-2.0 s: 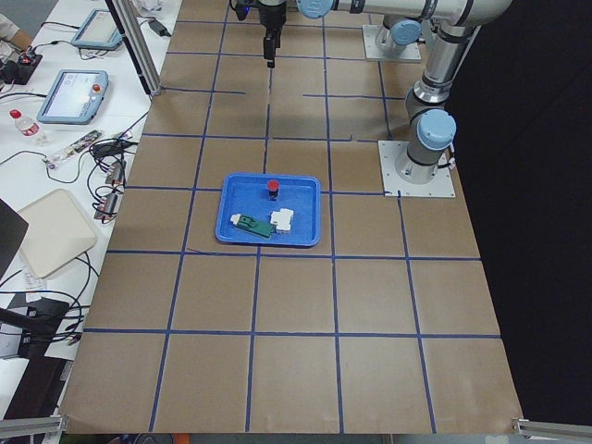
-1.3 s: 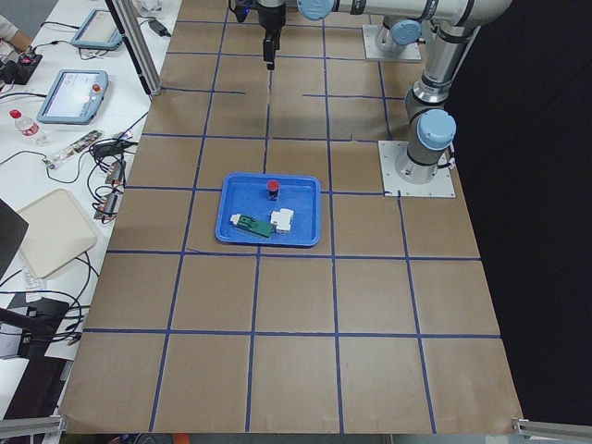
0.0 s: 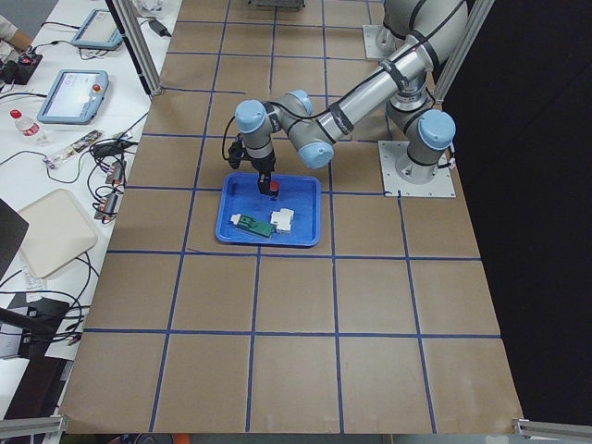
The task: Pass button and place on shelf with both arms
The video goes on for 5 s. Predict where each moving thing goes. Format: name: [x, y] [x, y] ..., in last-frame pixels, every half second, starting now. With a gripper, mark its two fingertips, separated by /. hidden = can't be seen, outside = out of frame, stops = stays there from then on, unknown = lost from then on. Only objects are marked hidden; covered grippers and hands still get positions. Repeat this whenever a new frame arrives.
robot's left gripper: [269, 194]/[272, 172] [270, 194]/[273, 177] [271, 187]/[272, 177] [256, 146]/[258, 135] [254, 79]/[254, 67] [266, 27]/[264, 13] [274, 9]/outside outside outside stops

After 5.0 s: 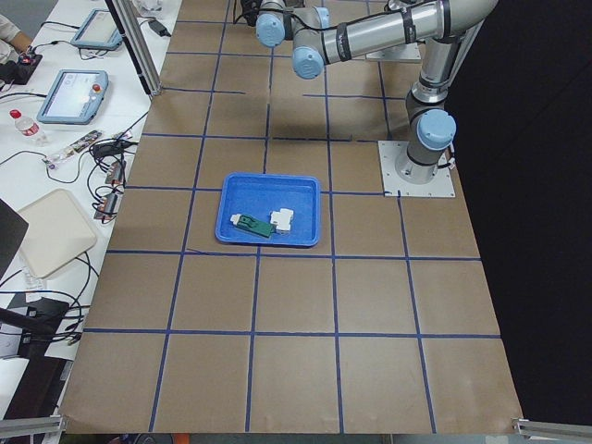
robot's left gripper: outside outside outside outside outside outside outside outside outside [278, 14]/outside [271, 60]/[263, 35]

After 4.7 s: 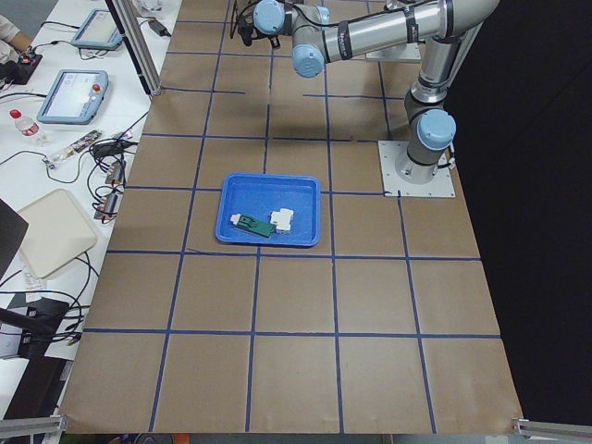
robot's left gripper: [274, 37]/[266, 10] [269, 70]/[262, 47] [268, 68]/[265, 48] [267, 66]/[270, 47] stops

